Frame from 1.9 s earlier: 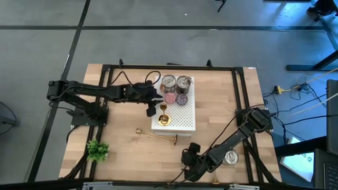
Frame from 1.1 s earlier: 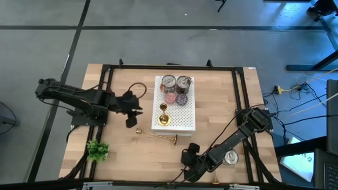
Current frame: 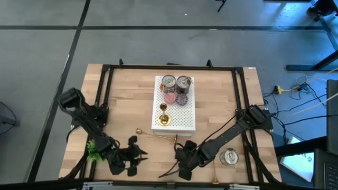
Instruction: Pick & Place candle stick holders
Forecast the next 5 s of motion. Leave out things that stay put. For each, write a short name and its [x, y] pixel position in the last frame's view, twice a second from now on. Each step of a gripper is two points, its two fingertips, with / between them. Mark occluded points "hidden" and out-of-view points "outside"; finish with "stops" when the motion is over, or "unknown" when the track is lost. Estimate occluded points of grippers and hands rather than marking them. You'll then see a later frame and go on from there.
tall gold candlestick holder: [158, 136] [158, 136] [158, 136] [158, 136] [158, 136] [158, 136] [158, 139] [156, 142] [155, 148] [153, 152] [157, 150]
robot's left gripper: [148, 154]/[148, 158] [150, 156]/[150, 160] [148, 158]/[148, 162] [147, 158]/[147, 162] [148, 158]/[148, 162] [148, 157]/[148, 161] [148, 158]/[148, 162] [148, 158]/[148, 162] [148, 159]/[148, 162] [136, 178]/[135, 183] [124, 177]/[123, 179]
robot's right gripper: [179, 169]/[182, 155] [171, 161]/[174, 146] [165, 149]/[167, 136] [165, 153]/[167, 141] [166, 153]/[168, 144] [165, 150]/[167, 143] [163, 145]/[165, 137] [165, 145]/[167, 140] [163, 155]/[163, 155] [165, 153]/[165, 152] [167, 152]/[167, 152]

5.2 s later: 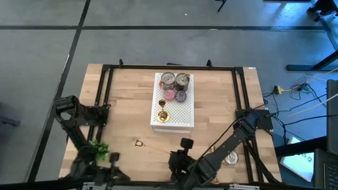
tall gold candlestick holder: [159, 150] [171, 151] [172, 146] [161, 154] [175, 131] [176, 107] [151, 121] [160, 121] [180, 117] [199, 112] [197, 111]
robot's left gripper: [130, 179]/[130, 180] [133, 171]/[133, 171] [136, 164]/[136, 164] [134, 164]/[134, 164] [133, 161]/[133, 161] [137, 159]/[137, 159] [139, 159]/[139, 159] [137, 160]/[137, 160] [138, 160]/[138, 160] [140, 158]/[140, 158] [144, 157]/[144, 157]
robot's right gripper: [170, 152]/[170, 151] [186, 154]/[186, 153] [184, 146]/[185, 146] [166, 161]/[166, 161] [185, 132]/[186, 132] [185, 116]/[186, 115] [159, 119]/[159, 118] [173, 126]/[173, 125] [191, 112]/[191, 111] [199, 114]/[199, 114] [193, 112]/[193, 111]

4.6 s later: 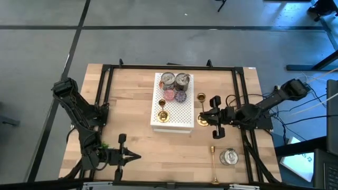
tall gold candlestick holder: [203, 111] [196, 111] [189, 112] [187, 111] [185, 110] [184, 109] [184, 110] [190, 113] [200, 115] [199, 121] [199, 131]
robot's left gripper: [141, 157]/[141, 157] [143, 158]/[143, 158] [143, 159]/[143, 159] [142, 159]/[142, 159] [142, 160]/[142, 160] [142, 160]/[142, 160] [142, 160]/[142, 160] [142, 160]/[142, 160] [152, 152]/[152, 152] [185, 143]/[185, 143] [190, 123]/[191, 131]
robot's right gripper: [200, 114]/[200, 114] [190, 112]/[190, 111] [188, 117]/[188, 116] [184, 114]/[184, 113] [185, 113]/[185, 112] [184, 112]/[184, 112] [184, 113]/[184, 112] [186, 115]/[186, 115] [199, 120]/[198, 120] [195, 126]/[195, 125] [194, 134]/[193, 133]

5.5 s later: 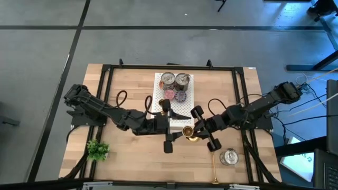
tall gold candlestick holder: [191, 134] [190, 134] [190, 133] [188, 132] [187, 130] [184, 133] [179, 135] [178, 136] [179, 137] [184, 137] [190, 135]
robot's left gripper: [191, 118]/[193, 130] [188, 126]/[188, 137] [189, 123]/[189, 134] [191, 123]/[191, 132] [191, 127]/[191, 129] [188, 131]/[188, 132] [182, 134]/[182, 134] [182, 134]/[182, 134] [183, 135]/[183, 136] [185, 135]/[185, 136] [196, 134]/[196, 134]
robot's right gripper: [188, 135]/[188, 135] [188, 135]/[188, 135] [188, 135]/[188, 135] [186, 133]/[186, 132] [185, 131]/[185, 130] [187, 134]/[184, 126] [187, 130]/[185, 120] [181, 130]/[179, 122] [194, 132]/[192, 124] [201, 135]/[199, 127] [199, 137]/[198, 129]

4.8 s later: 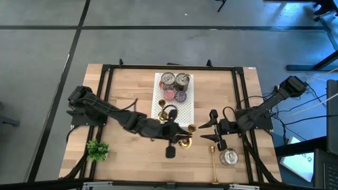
tall gold candlestick holder: [187, 137] [193, 132] [195, 131] [197, 130] [198, 128] [196, 122] [194, 117] [190, 113] [188, 113] stops
robot's left gripper: [192, 136]/[192, 136] [198, 130]/[198, 130] [201, 129]/[201, 129] [202, 127]/[202, 128] [202, 127]/[202, 127] [197, 121]/[197, 126] [185, 127]/[187, 137] [175, 149]/[176, 161] [165, 156]/[166, 168] stops
robot's right gripper: [200, 136]/[199, 128] [200, 139]/[198, 131] [199, 138]/[197, 130] [195, 134]/[194, 126] [194, 131]/[193, 128] [193, 127]/[193, 126] [193, 121]/[193, 120] [188, 116]/[188, 116] [186, 115]/[186, 115] stops

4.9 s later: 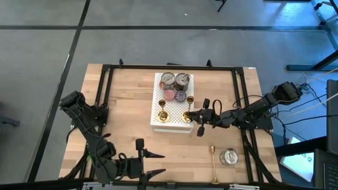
robot's left gripper: [165, 157]/[166, 169] [165, 157]/[166, 169] [165, 158]/[165, 170] [157, 166]/[157, 177] [152, 166]/[152, 176] [152, 168]/[152, 178] [149, 166]/[150, 175] [147, 164]/[148, 174] stops
robot's right gripper: [186, 113]/[187, 113] [186, 115]/[187, 113] [189, 117]/[190, 112] [195, 124]/[197, 116] [198, 133]/[199, 125] [200, 146]/[199, 140] [203, 159]/[202, 151] [220, 168]/[222, 160] [230, 166]/[233, 155] [229, 163]/[235, 150] [228, 164]/[233, 151]

